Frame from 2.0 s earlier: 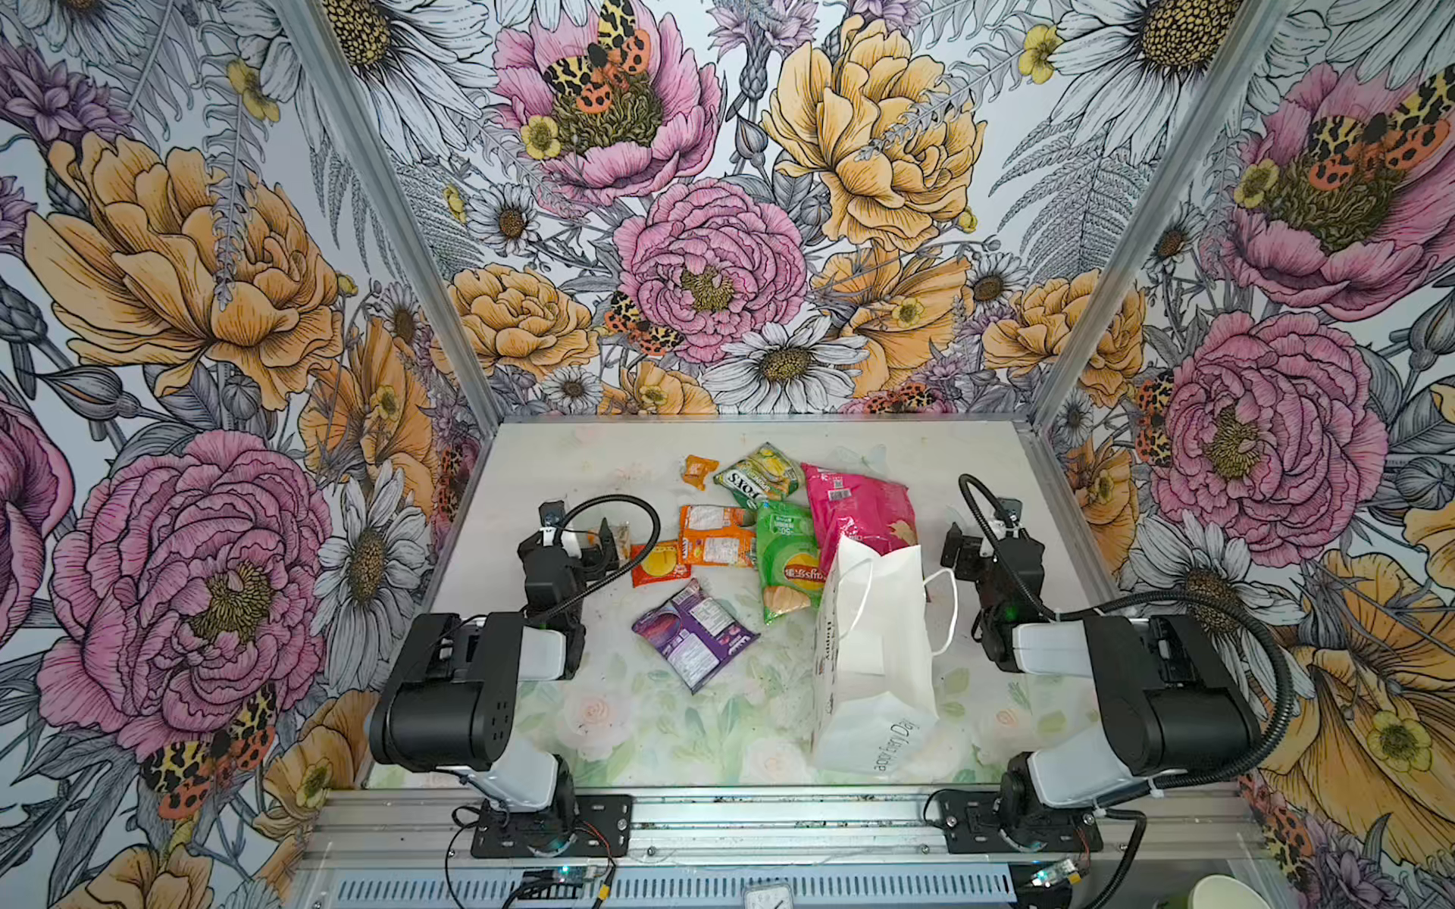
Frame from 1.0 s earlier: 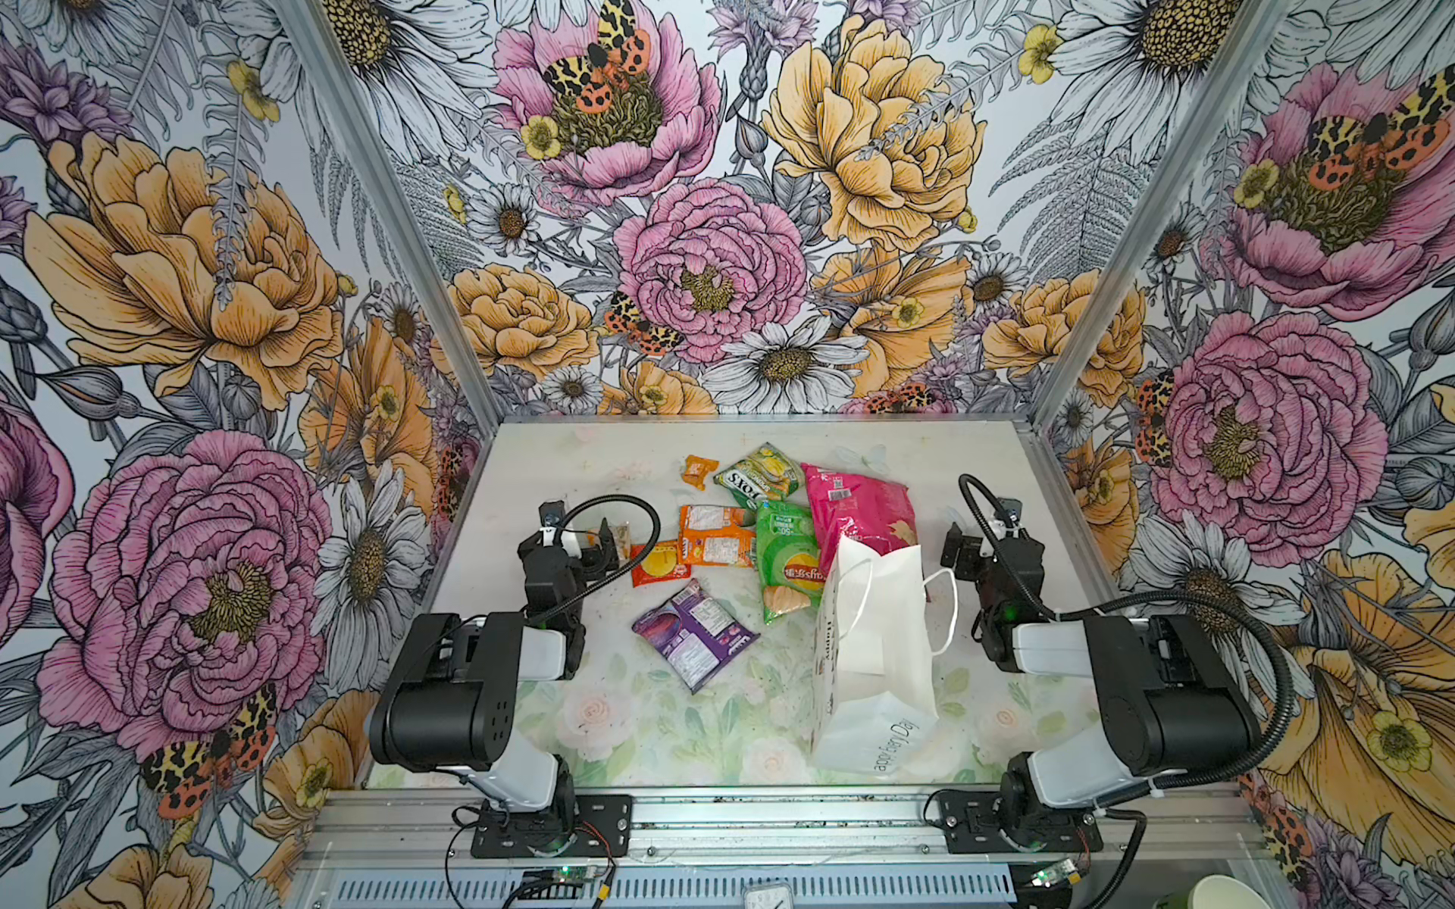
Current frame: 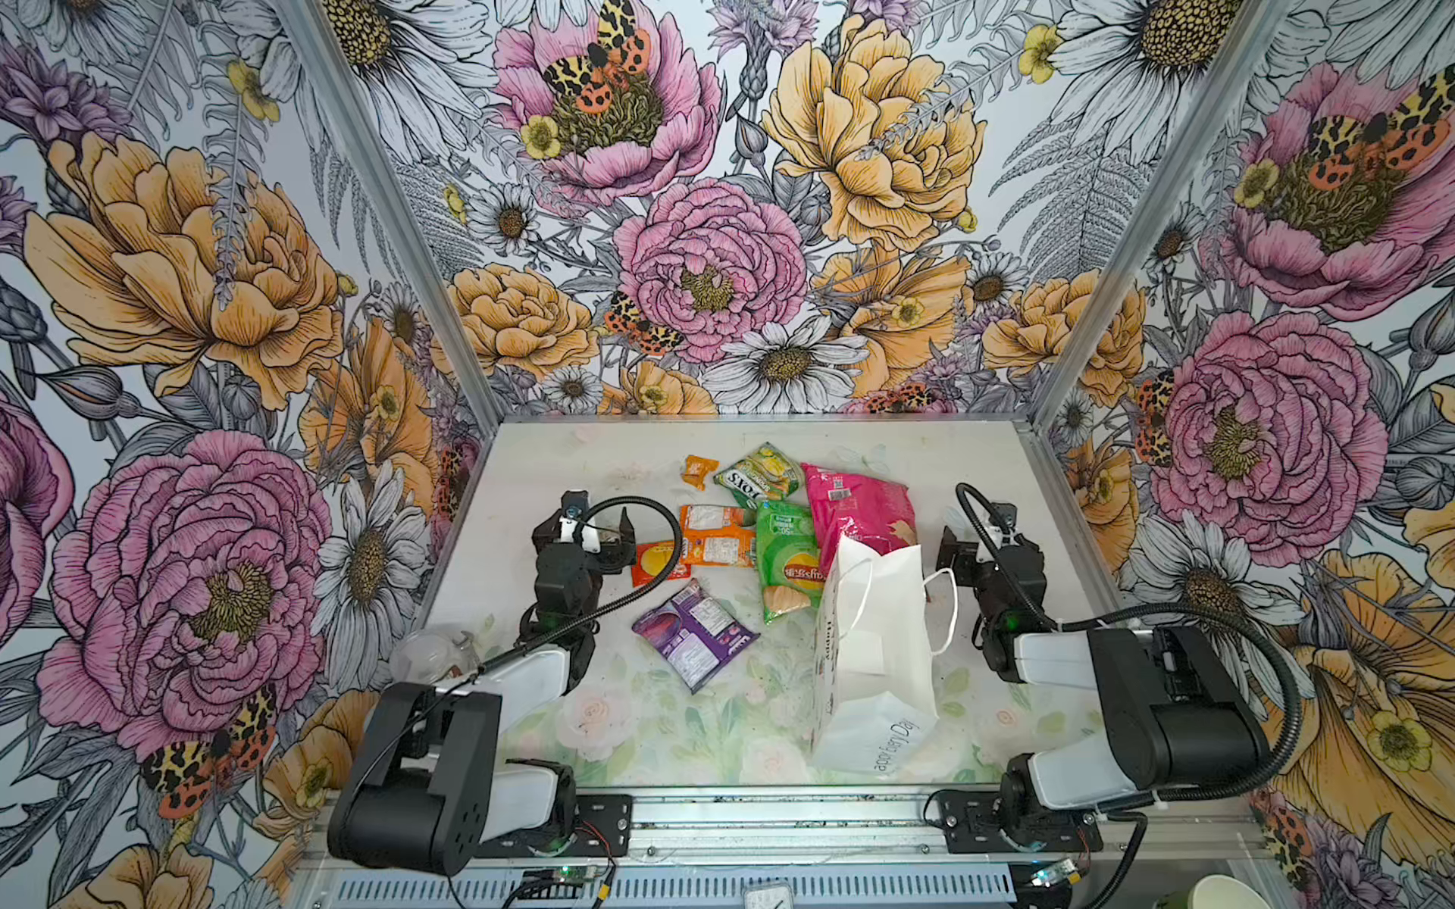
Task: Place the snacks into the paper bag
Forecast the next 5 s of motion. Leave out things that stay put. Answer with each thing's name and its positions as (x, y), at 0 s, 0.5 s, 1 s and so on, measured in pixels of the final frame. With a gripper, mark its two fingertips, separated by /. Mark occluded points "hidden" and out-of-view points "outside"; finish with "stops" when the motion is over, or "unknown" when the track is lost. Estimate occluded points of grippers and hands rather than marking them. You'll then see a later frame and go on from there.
left gripper: (632, 523)/(614, 516) (618, 510)/(601, 510) (604, 496)/(588, 504) (599, 493)/(583, 504) (605, 500)/(589, 511) stops
right gripper: (941, 539)/(959, 534) (960, 516)/(976, 524) (980, 493)/(993, 515) (973, 517)/(985, 540) (958, 580)/(969, 590) (972, 597)/(980, 601) (958, 612)/(968, 616) (944, 627)/(957, 631) (928, 639)/(951, 643) (914, 659)/(937, 650) (914, 638)/(927, 631)

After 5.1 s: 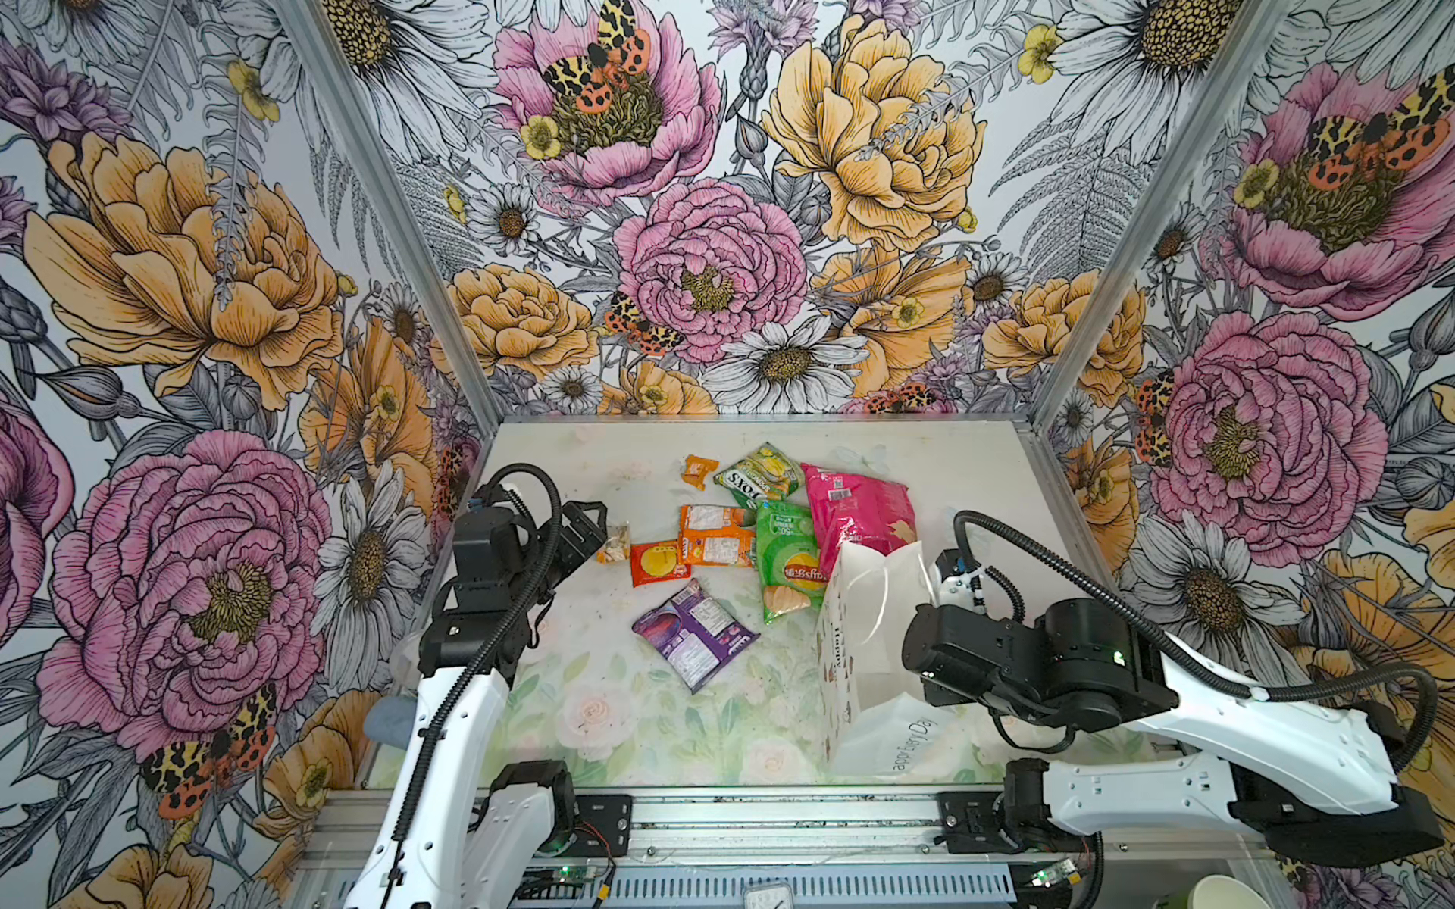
white paper bag: (889, 654) (927, 620) (966, 585) (990, 564) (992, 566) (993, 568) (993, 567) (993, 566) (997, 560) (980, 536) (964, 533)
pink snack bag: (864, 529) (864, 529) (864, 529) (864, 529) (864, 529) (864, 529) (868, 528) (872, 527) (849, 516) (812, 483) (763, 458)
left gripper: (607, 504)/(591, 516) (607, 504)/(591, 516) (607, 504)/(591, 516) (648, 513)/(632, 516) (749, 534)/(734, 517) (850, 554)/(837, 518) (858, 558)/(846, 520) (865, 561)/(855, 522) (857, 530)/(850, 514) (824, 493)/(817, 481) (783, 471)/(776, 459)
right gripper: (914, 634)/(925, 627) (952, 609)/(962, 602) (991, 583)/(999, 577) (1013, 569)/(1020, 562) (1010, 569)/(1017, 563) (1007, 570)/(1014, 564) (1005, 569)/(1012, 563) (1003, 568)/(1010, 562) (1004, 563)/(1011, 556) (999, 544)/(1006, 537) (977, 534)/(984, 527)

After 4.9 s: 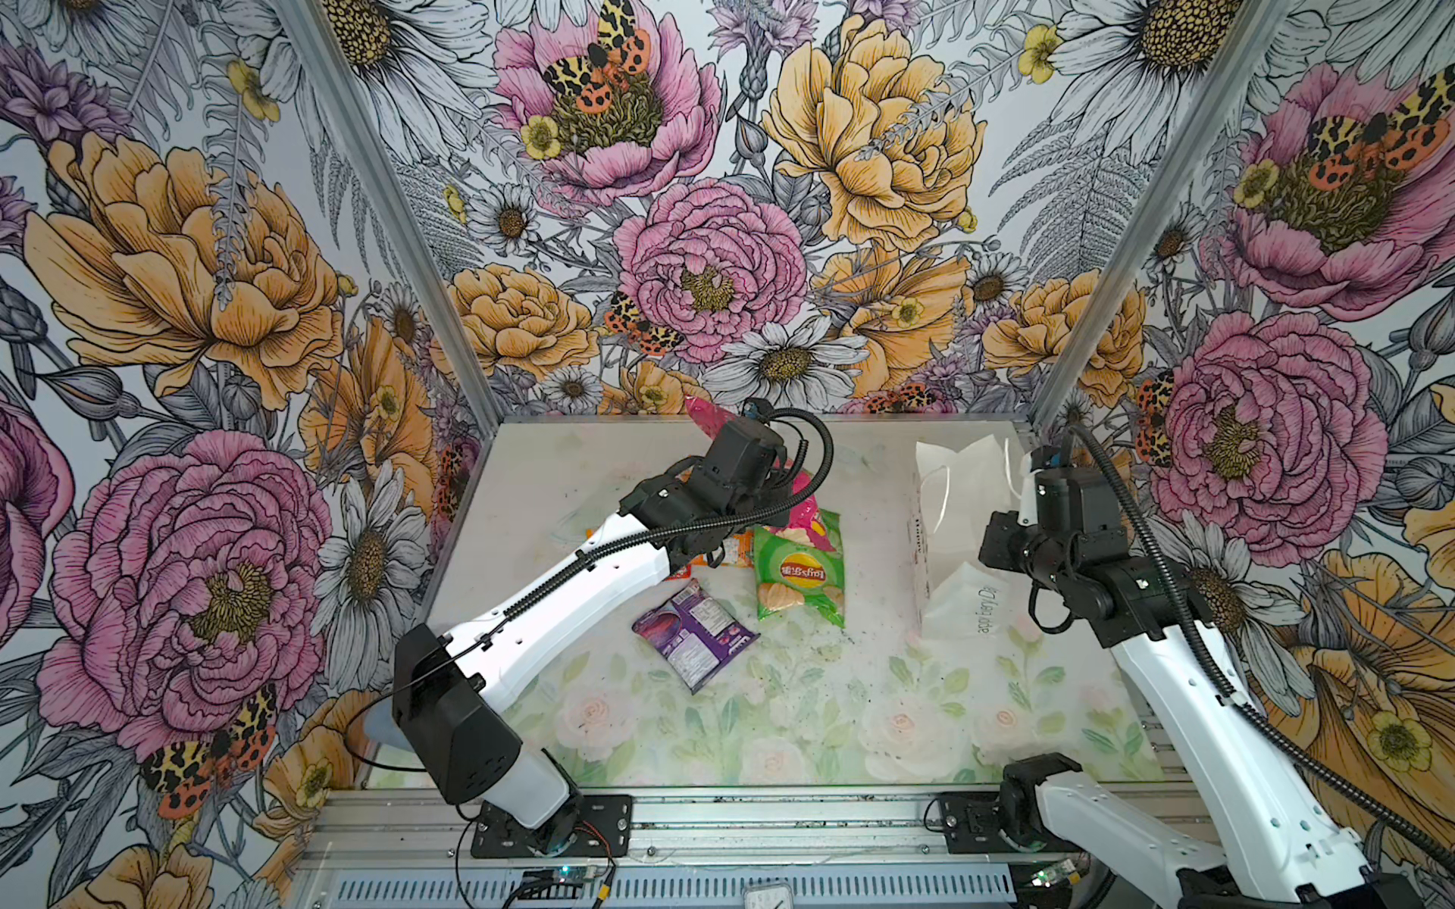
white paper bag: (971, 534) (939, 529) (925, 527) (914, 529) (918, 525) (928, 523) (930, 527) (932, 539) stops
pink snack bag: (766, 470) (748, 409) (768, 364) (837, 398) (827, 405) (830, 430) (834, 450) (848, 477) (852, 494) (856, 511) (866, 525)
left gripper: (784, 482)/(778, 470) (775, 427)/(768, 416) (789, 377)/(782, 368) (873, 425)/(866, 416) (868, 436)/(862, 427) (871, 464)/(864, 454) (873, 479)/(866, 470) (884, 509)/(878, 500) (889, 527)/(882, 518) (893, 545)/(886, 536) (903, 559)/(896, 550)
right gripper: (984, 536)/(991, 529) (948, 525)/(955, 518) (934, 523)/(941, 516) (932, 520)/(939, 514) (932, 520)/(939, 514) (930, 518)/(937, 511) (928, 520)/(934, 514) (930, 525)/(937, 518) stops

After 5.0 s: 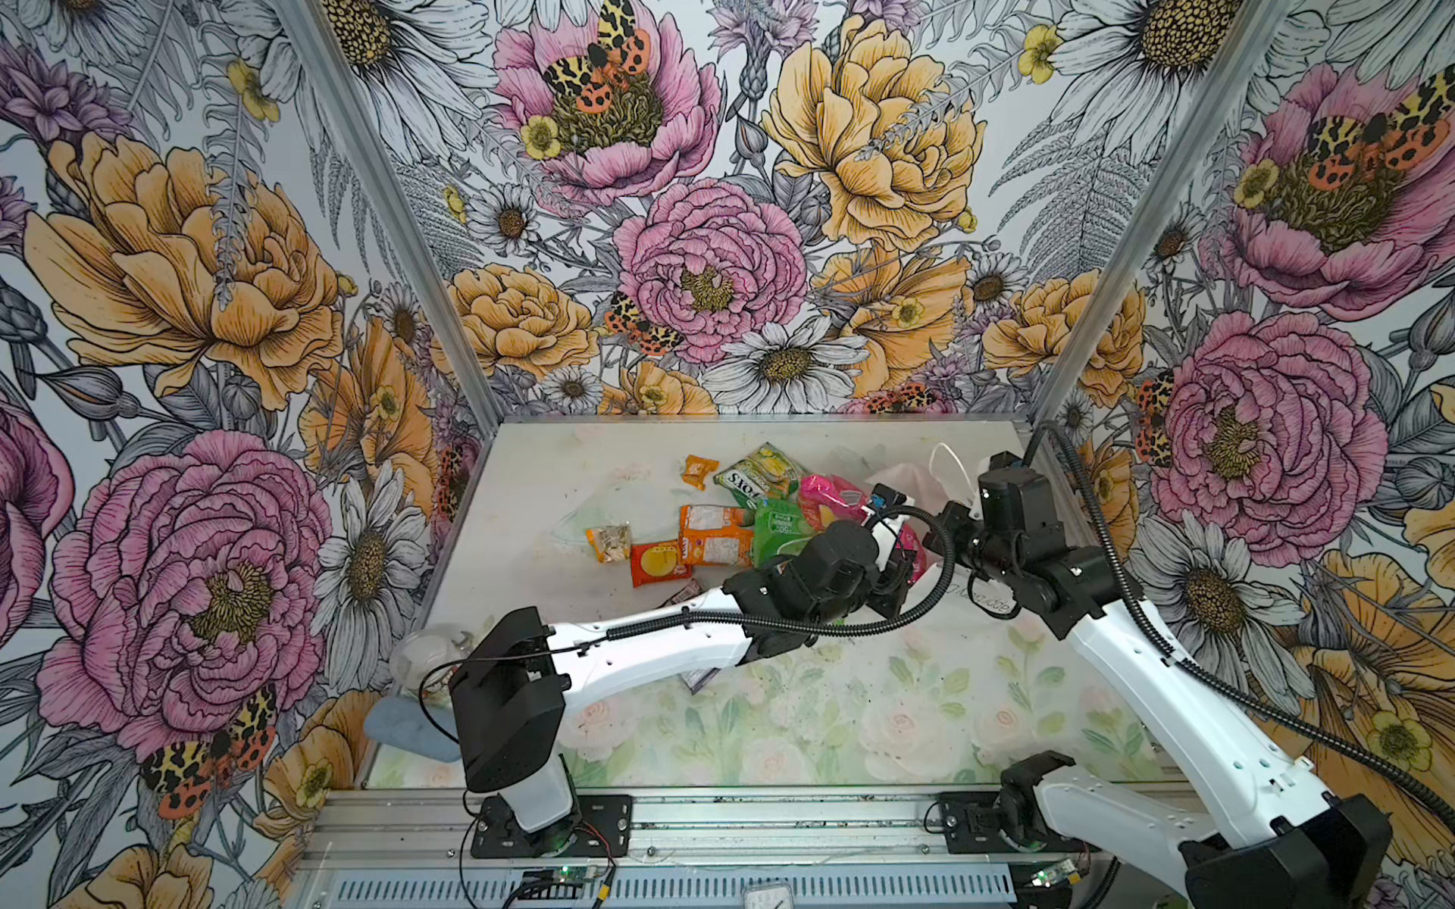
pink snack bag: (866, 525) (866, 531) (866, 536) (862, 537) (862, 538) (873, 541) (885, 548) stops
left gripper: (903, 559)/(896, 550) (904, 562)/(898, 553) (906, 565)/(900, 556) (903, 564)/(897, 555) (905, 562)/(898, 553) (919, 561)/(912, 552) (935, 568)/(928, 559) (938, 573)/(929, 556) (921, 571)/(908, 537) (890, 548)/(883, 508) (855, 509)/(843, 471)

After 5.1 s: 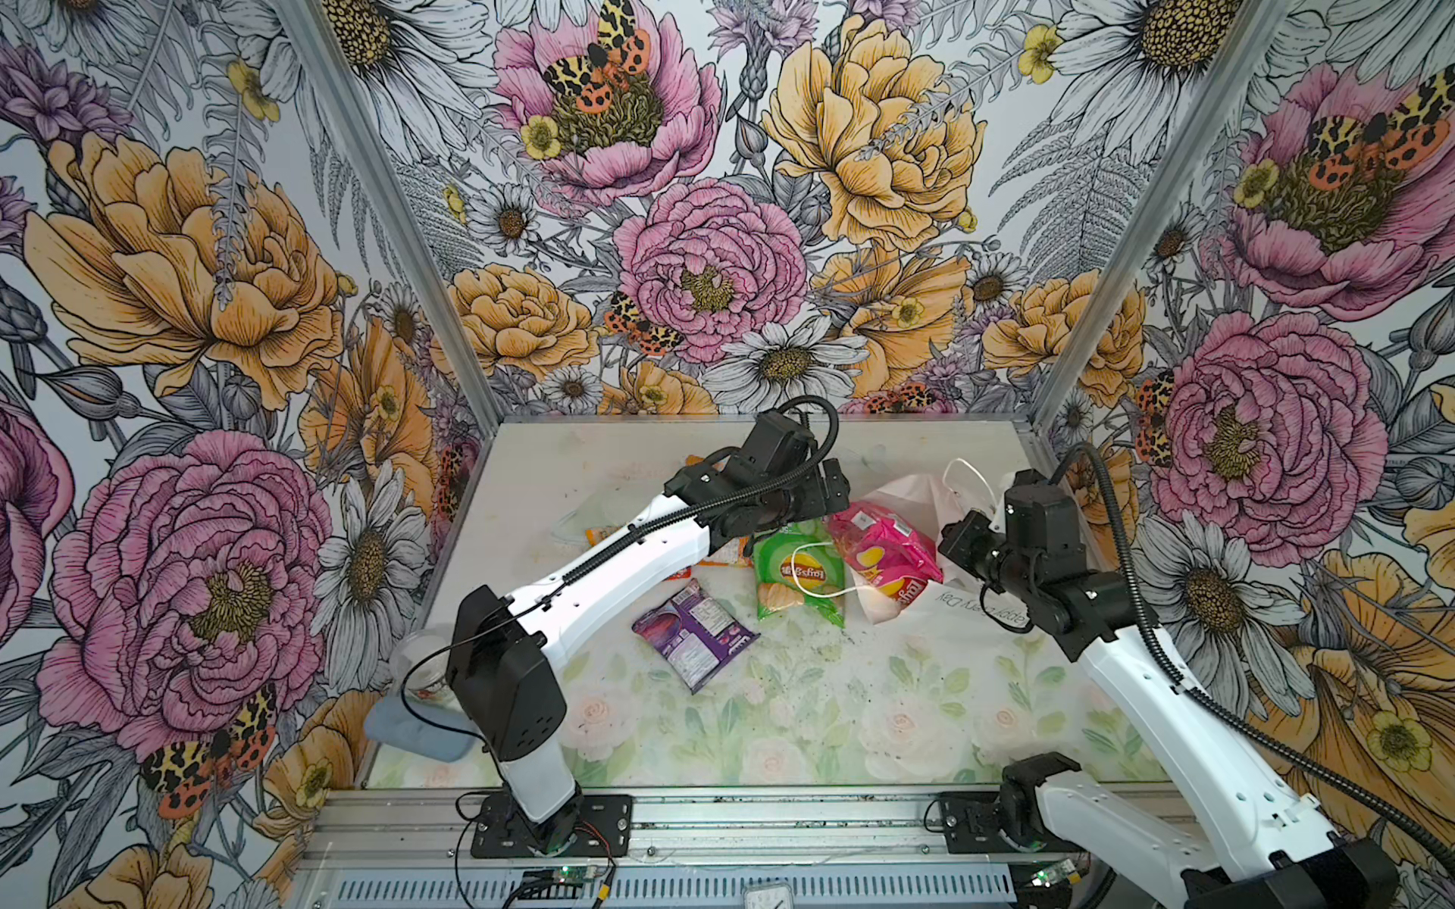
white paper bag: (923, 550) (920, 551) (906, 544) (891, 532) (908, 529) (928, 529) (923, 527) (928, 527) (923, 527) stops
pink snack bag: (884, 550) (888, 551) (883, 538) (873, 520) (893, 519) (914, 520) (909, 534) (916, 514) stops
left gripper: (848, 500)/(834, 464) (871, 518)/(858, 489) (878, 509)/(869, 492) (884, 489)/(878, 477) (905, 492)/(898, 480) (925, 498)/(918, 484) (903, 479)/(898, 441) (795, 502)/(795, 460) (773, 552)/(766, 516) (787, 562)/(781, 532) (785, 550)/(780, 535)
right gripper: (941, 541)/(948, 534) (938, 541)/(945, 534) (928, 529)/(935, 522) (918, 511)/(925, 504) (941, 511)/(948, 504) (964, 514)/(971, 507) (962, 518)/(968, 511) (963, 522)/(970, 515) (962, 518)/(968, 511) stops

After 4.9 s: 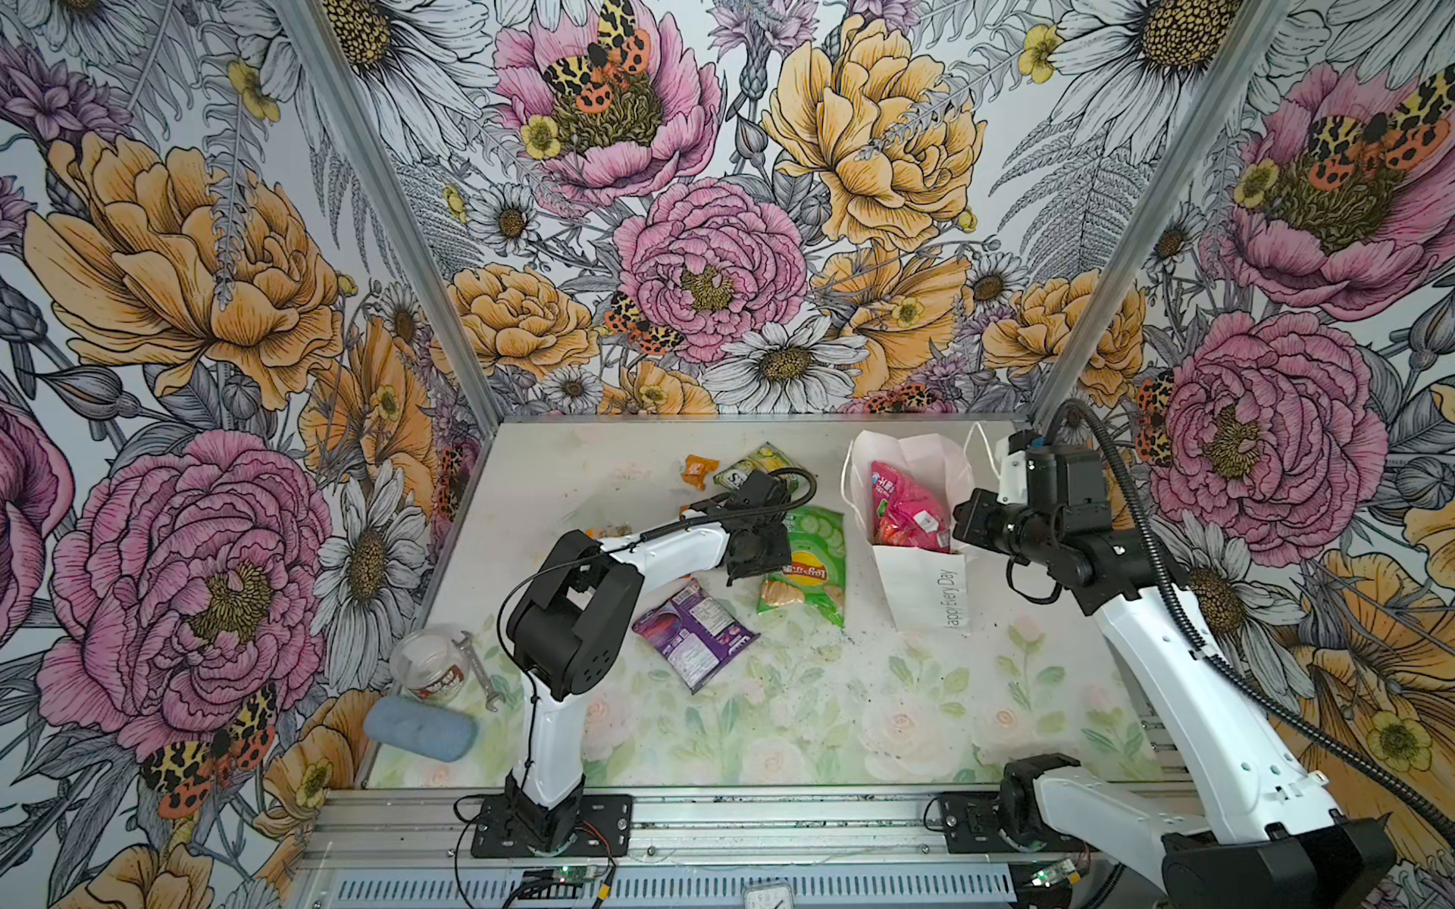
white paper bag: (916, 527) (912, 527) (892, 527) stops
pink snack bag: (909, 516) (905, 516) (879, 518) (866, 523) (866, 525) (869, 529) stops
green chip bag: (803, 564) (757, 527) (727, 451) (757, 409) (829, 459) (847, 467) (850, 464) (857, 464) (855, 476) (868, 482) (871, 490)
left gripper: (789, 557)/(784, 541) (773, 532)/(768, 518) (729, 464)/(726, 450) (766, 428)/(763, 415) (840, 466)/(836, 454) (867, 481)/(862, 470) (885, 497)/(879, 485) (897, 504)/(890, 493) (900, 515)/(893, 504) (909, 518)/(902, 496) (892, 496)/(889, 464)
right gripper: (953, 520)/(959, 514) (948, 520)/(955, 514) (922, 514)/(929, 508) (904, 511)/(911, 504) (903, 511)/(910, 504) (906, 511)/(912, 504) stops

